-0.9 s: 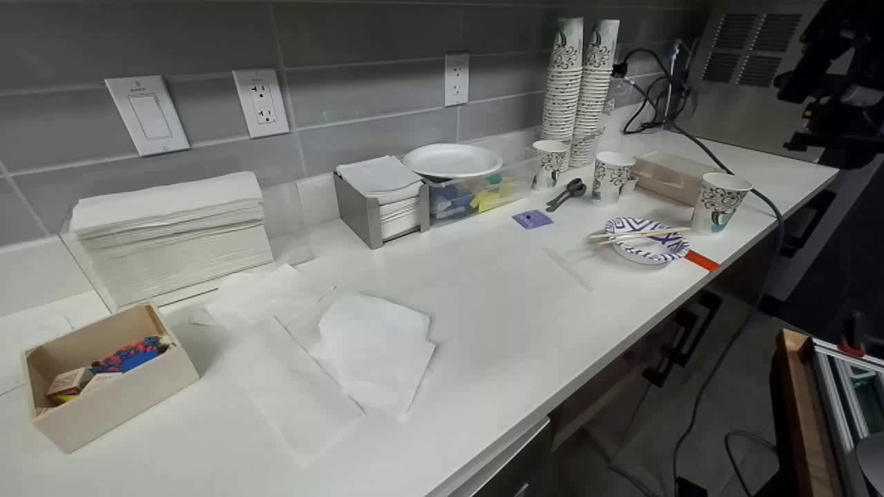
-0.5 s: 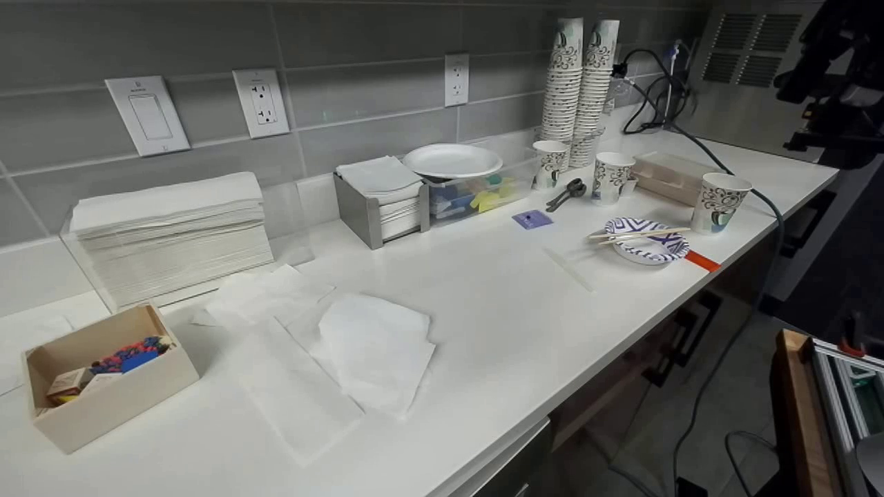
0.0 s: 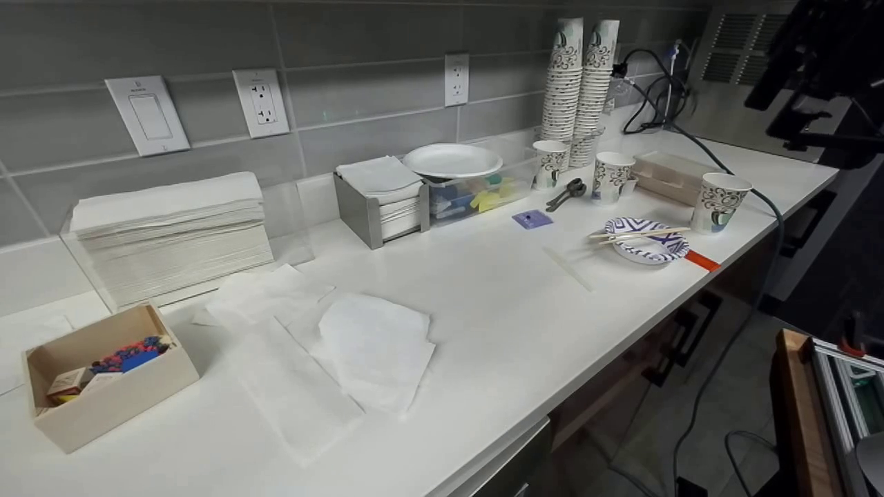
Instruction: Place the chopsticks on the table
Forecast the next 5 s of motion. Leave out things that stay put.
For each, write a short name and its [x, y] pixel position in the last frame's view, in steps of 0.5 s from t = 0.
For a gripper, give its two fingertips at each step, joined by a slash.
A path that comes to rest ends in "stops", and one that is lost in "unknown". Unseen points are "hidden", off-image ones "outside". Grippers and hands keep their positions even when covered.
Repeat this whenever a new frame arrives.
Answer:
wooden chopsticks: [638, 236] [638, 236] [638, 236] [638, 236] [638, 236] [638, 236] [638, 236] [638, 235] [640, 226] [617, 217] [578, 228]
gripper: [751, 110]/[773, 138] [677, 145]/[699, 168] [652, 164]/[681, 189] [650, 192]/[677, 217] [651, 198]/[678, 223] [647, 208]/[679, 233] [639, 220]/[671, 244] [635, 236]/[648, 246] [636, 235]/[640, 238] [612, 218]/[617, 221] [567, 233]/[573, 236]

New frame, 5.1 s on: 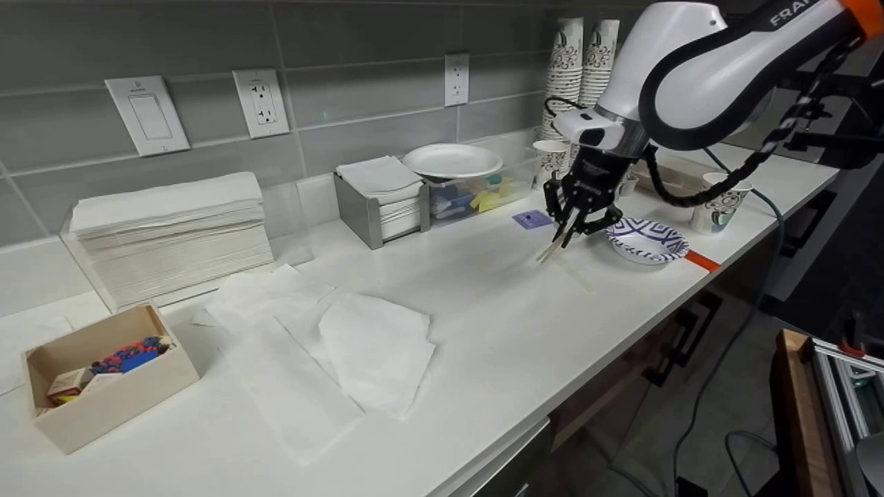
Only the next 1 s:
wooden chopsticks: [566, 236] [539, 270] [529, 280]
gripper: [558, 242]/[564, 245] [538, 271]/[544, 273] [526, 263]/[545, 273]

